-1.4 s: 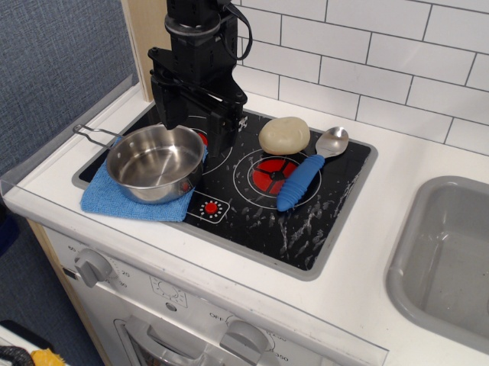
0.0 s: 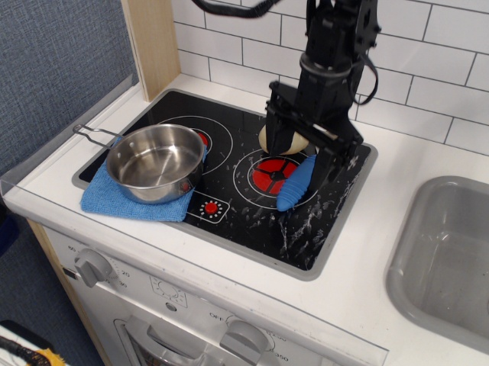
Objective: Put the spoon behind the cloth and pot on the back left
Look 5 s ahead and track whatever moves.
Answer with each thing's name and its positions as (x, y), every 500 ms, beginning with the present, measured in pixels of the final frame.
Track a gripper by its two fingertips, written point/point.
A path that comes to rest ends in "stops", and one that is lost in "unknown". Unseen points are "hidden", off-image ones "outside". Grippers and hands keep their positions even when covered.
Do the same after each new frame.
blue-handled metal spoon: (312, 168) (312, 168) (313, 169) (316, 171) (282, 144) (238, 109) (180, 81) (175, 92) (179, 98) stops
black robot gripper: (276, 153)/(319, 188) (280, 170)/(323, 202) (282, 182)/(321, 210) (283, 187)/(311, 208) (249, 159)/(274, 176) (206, 122)/(231, 137) (147, 96)/(171, 108) (144, 105)/(166, 117) (149, 111)/(171, 122) (141, 92)/(174, 107) (144, 80)/(184, 97)

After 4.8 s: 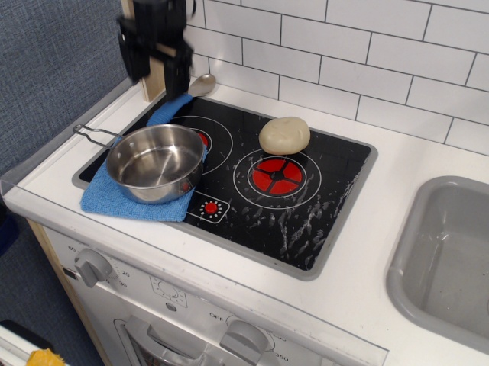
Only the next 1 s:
black robot gripper: (136, 81)/(175, 98) (157, 78)/(196, 95) (170, 76)/(209, 94)

